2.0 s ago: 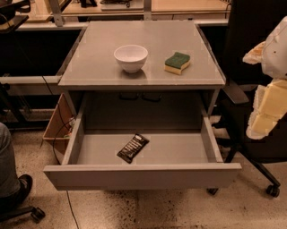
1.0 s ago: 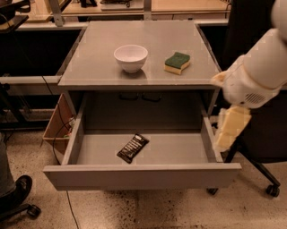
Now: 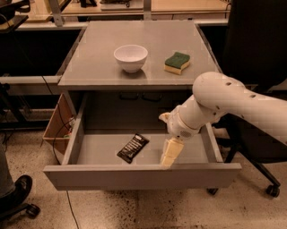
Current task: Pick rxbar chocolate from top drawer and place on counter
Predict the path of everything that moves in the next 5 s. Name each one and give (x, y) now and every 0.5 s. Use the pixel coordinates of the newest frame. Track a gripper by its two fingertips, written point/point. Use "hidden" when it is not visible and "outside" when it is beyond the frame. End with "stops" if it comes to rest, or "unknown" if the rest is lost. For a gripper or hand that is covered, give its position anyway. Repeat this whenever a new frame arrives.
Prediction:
black rxbar chocolate bar: (133, 148) (133, 148) (133, 148) (133, 148) (133, 148) (133, 148) (133, 148) (133, 148) (133, 147) (136, 146) (139, 144)
robot gripper with yellow fingers: (160, 118)/(165, 167) (159, 114)/(163, 162) (158, 107)/(159, 152) (156, 110)/(153, 150) (151, 113)/(143, 151) (143, 119)/(134, 157) (139, 126)/(130, 164) (137, 129)/(130, 162) (134, 135)/(130, 156) (138, 134)/(135, 153) (142, 133)/(139, 150)

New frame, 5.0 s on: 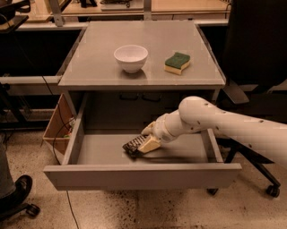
black rxbar chocolate bar: (139, 144) (149, 135) (160, 126) (166, 120) (168, 113) (172, 100) (181, 79) (188, 70) (190, 68) (190, 70) (191, 67)
robot gripper with yellow fingers: (142, 133)/(139, 150) (152, 123)/(151, 141) (163, 114)/(162, 132) (170, 108)/(169, 126) (172, 101)/(171, 119) (176, 86)/(175, 104) (185, 65)/(185, 84) (192, 57)/(192, 75) (194, 56)/(194, 74) (194, 58)/(193, 74) (196, 55)/(195, 72)

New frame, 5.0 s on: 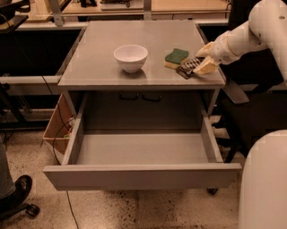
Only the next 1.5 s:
robot gripper with yellow fingers: (196, 55)/(195, 72) (201, 42)/(197, 76) (215, 32)/(209, 78) (226, 28)/(218, 77)

